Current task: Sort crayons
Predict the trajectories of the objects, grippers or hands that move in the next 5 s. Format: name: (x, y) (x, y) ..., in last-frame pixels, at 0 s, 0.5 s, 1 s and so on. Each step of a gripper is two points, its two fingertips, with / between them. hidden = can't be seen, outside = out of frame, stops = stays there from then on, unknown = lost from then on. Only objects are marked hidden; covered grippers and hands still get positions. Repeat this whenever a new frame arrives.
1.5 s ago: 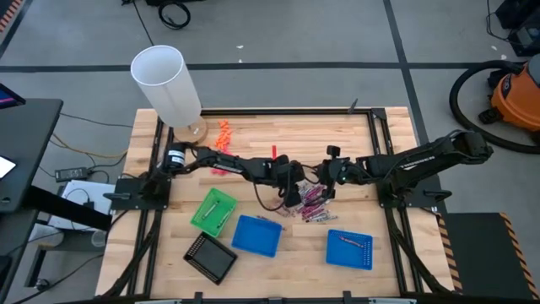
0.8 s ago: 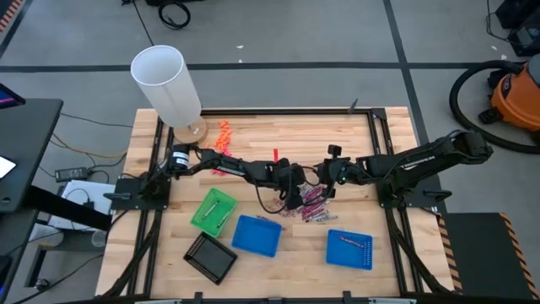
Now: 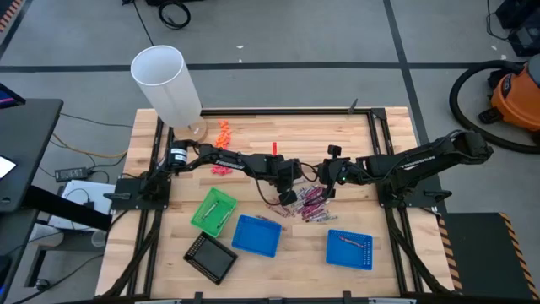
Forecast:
robot's left gripper: (288, 184)/(288, 184) (274, 187)/(274, 188) (261, 213)/(261, 214) (254, 232)/(253, 233) (253, 229)/(253, 235) (262, 202)/(262, 210) (271, 201)/(269, 208) (280, 198)/(278, 205) (284, 196)/(282, 202) stops
robot's right gripper: (313, 171)/(314, 167) (313, 171)/(313, 167) (312, 172)/(313, 168) (311, 172)/(312, 169) (311, 173)/(311, 169) (310, 171)/(310, 167) (302, 172)/(302, 169) stops

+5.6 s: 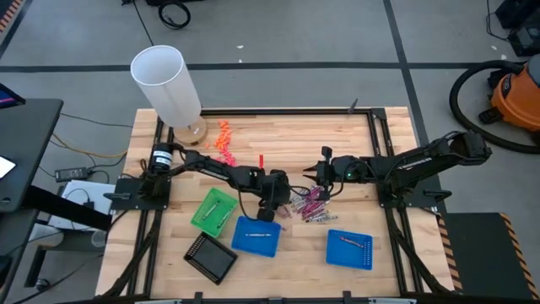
grey crayon: (292, 193) hidden hidden hidden (284, 183) stops
robot's left gripper: (284, 198)/(281, 205) (280, 201)/(279, 206) (278, 204)/(278, 205) (274, 202)/(274, 203) (243, 227)/(243, 228) (222, 226)/(222, 227) (229, 220)/(229, 220) (247, 224)/(247, 224) (257, 220)/(257, 220) (281, 209)/(281, 210) (295, 204)/(295, 205)

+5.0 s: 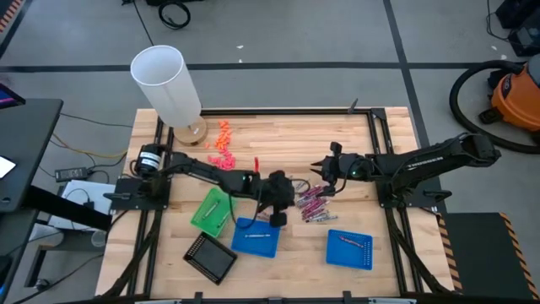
robot's left gripper: (295, 204)/(295, 205) (306, 207)/(306, 209) (307, 212)/(307, 214) (317, 221)/(317, 223) (313, 221)/(313, 223) (289, 196)/(288, 197) (291, 191)/(291, 193) (297, 191)/(297, 193) (301, 189)/(301, 191) (299, 186)/(299, 194) (288, 194)/(287, 202)
robot's right gripper: (311, 169)/(311, 165) (319, 157)/(321, 153) (323, 151)/(324, 148) (329, 150)/(331, 146) (325, 159)/(326, 155) (322, 187)/(322, 183) (313, 198)/(313, 189) (311, 197)/(310, 188) (313, 192)/(313, 188) (316, 194)/(316, 193) (326, 207)/(326, 205)

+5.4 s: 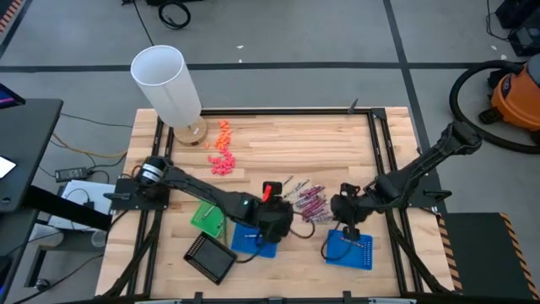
robot's left gripper: (286, 203)/(286, 211) (309, 210)/(309, 219) (305, 234)/(304, 243) (306, 233)/(305, 242) (301, 230)/(300, 239) (300, 231)/(299, 240) (304, 229)/(303, 238) (304, 230)/(303, 238) (295, 220)/(296, 228) (280, 207)/(282, 214) (287, 209)/(289, 217)
robot's right gripper: (334, 220)/(334, 218) (351, 232)/(351, 230) (366, 248)/(367, 247) (372, 251)/(372, 249) (370, 248)/(370, 246) (366, 247)/(367, 245) (360, 247)/(361, 242) (348, 235)/(348, 228) (331, 216)/(331, 209) (306, 196)/(306, 190) (294, 185)/(294, 180)

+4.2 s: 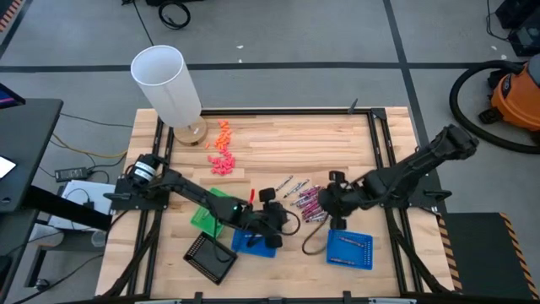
robot's left gripper: (287, 211)/(289, 219) (285, 207)/(286, 215) (289, 210)/(290, 218) (276, 204)/(279, 212) (279, 176)/(283, 182) (282, 177)/(286, 182) (280, 176)/(284, 181) (276, 175)/(282, 183) (275, 172)/(281, 181) (281, 175)/(287, 183) (283, 178)/(288, 185)
robot's right gripper: (321, 206)/(321, 200) (299, 188)/(299, 182) (291, 191)/(290, 185) (292, 190)/(292, 184) (307, 188)/(308, 183) (309, 183)/(310, 178) stops

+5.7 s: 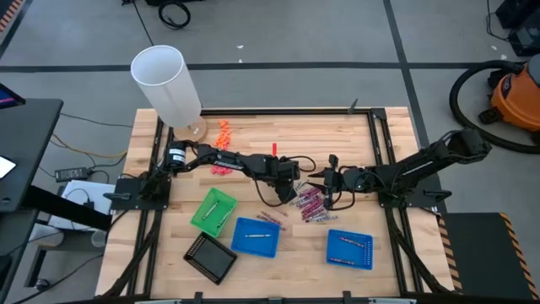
robot's left gripper: (280, 182)/(283, 187) (282, 180)/(282, 180) (283, 172)/(283, 173) (277, 178)/(277, 178) (271, 181)/(271, 182) (262, 195)/(262, 195) (261, 219)/(261, 219) (247, 225)/(247, 225) (224, 215)/(224, 216) (211, 212)/(211, 212) (212, 210)/(213, 212)
robot's right gripper: (307, 182)/(308, 177) (307, 184)/(308, 178) (308, 182)/(309, 177) (309, 182)/(310, 176) (309, 185)/(310, 179) (309, 187)/(310, 181) (309, 188)/(310, 183) (309, 192)/(310, 186) (311, 198)/(311, 192) (311, 193)/(312, 187) (309, 178)/(310, 173)

